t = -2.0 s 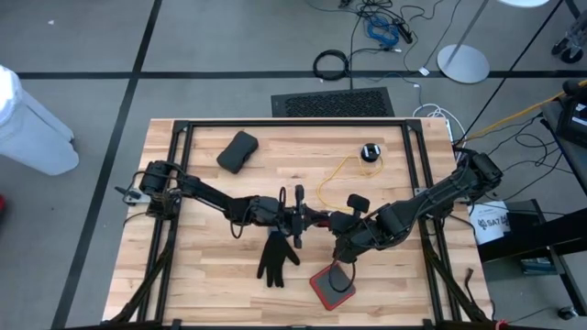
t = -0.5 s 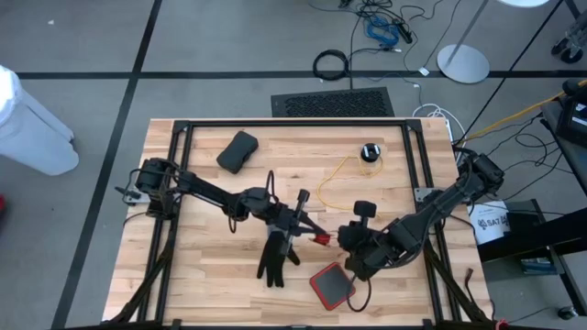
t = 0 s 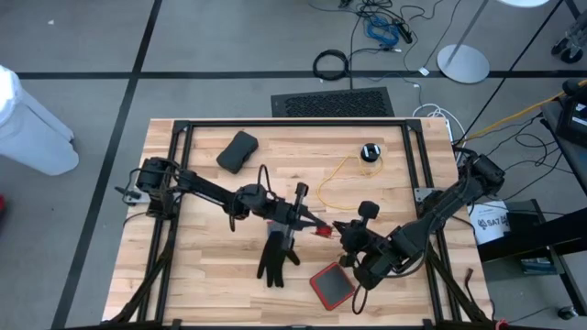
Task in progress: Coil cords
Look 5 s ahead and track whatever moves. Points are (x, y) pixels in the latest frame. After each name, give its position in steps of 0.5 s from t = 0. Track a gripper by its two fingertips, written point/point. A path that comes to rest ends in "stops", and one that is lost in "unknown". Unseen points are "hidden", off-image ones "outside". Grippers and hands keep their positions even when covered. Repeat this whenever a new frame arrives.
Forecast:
black spool of red wire: (324, 230) (326, 196) hidden hidden (296, 159) stops
robot's left gripper: (325, 225)/(325, 225) (329, 186)/(329, 186) (314, 164)/(314, 164) (298, 154)/(298, 154) (302, 160)/(302, 165) (304, 171)/(303, 178) (303, 178)/(302, 186) (285, 170)/(287, 180) (251, 170)/(254, 181) (236, 173)/(240, 182) (232, 169)/(237, 178)
robot's right gripper: (335, 223)/(335, 222) (335, 211)/(335, 211) (335, 218)/(335, 218) (335, 222)/(335, 222) (335, 226)/(335, 226) (336, 230)/(336, 230) (337, 230)/(337, 230) (357, 210)/(357, 210) (384, 198)/(384, 197) (401, 184)/(401, 183) (403, 179)/(403, 179)

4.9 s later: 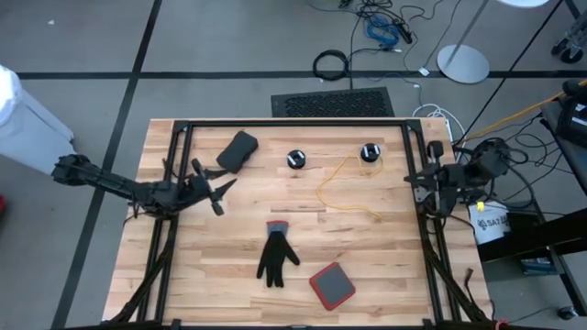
robot's left gripper: (233, 171)/(238, 180) (232, 171)/(237, 181) (232, 175)/(237, 184) (232, 179)/(235, 189) (234, 184)/(237, 194) (234, 178)/(237, 188) (233, 167)/(237, 177) (232, 159)/(236, 168) stops
robot's right gripper: (403, 181)/(403, 181) (401, 175)/(401, 175) (393, 180)/(393, 180) (410, 215)/(410, 215) (396, 217)/(396, 217) (380, 203)/(380, 203) (376, 175)/(376, 175) (377, 160)/(377, 160) (372, 173)/(372, 173) stops

